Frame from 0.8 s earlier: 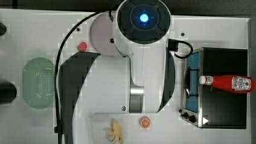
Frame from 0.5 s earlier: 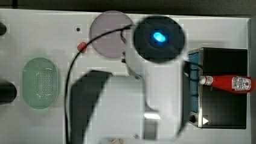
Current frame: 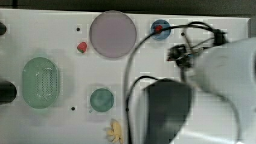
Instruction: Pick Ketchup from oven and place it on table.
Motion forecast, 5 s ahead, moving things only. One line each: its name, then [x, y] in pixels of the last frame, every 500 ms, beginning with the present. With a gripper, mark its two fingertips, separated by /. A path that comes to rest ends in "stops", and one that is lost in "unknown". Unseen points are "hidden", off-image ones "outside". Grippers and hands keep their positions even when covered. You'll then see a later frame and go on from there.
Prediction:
red ketchup bottle: hidden hidden [229, 83] [229, 82] [233, 74] [237, 66] hidden hidden hidden hidden [136, 88]
gripper: [186, 86]/[173, 59] [221, 97]/[216, 74] [250, 98]/[250, 74] [238, 96]/[239, 75] [229, 94]/[230, 78] [236, 86]/[236, 70] [204, 59]/[198, 40] [139, 58]/[129, 45] [140, 70]/[131, 59] [143, 83]/[136, 74] [142, 80]/[132, 68]

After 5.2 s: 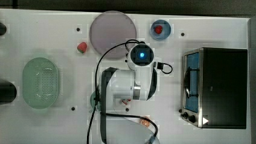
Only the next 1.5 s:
gripper: [143, 75]/[132, 61] [149, 71]/[137, 54] [163, 42]/[144, 11] [150, 60]/[135, 40]

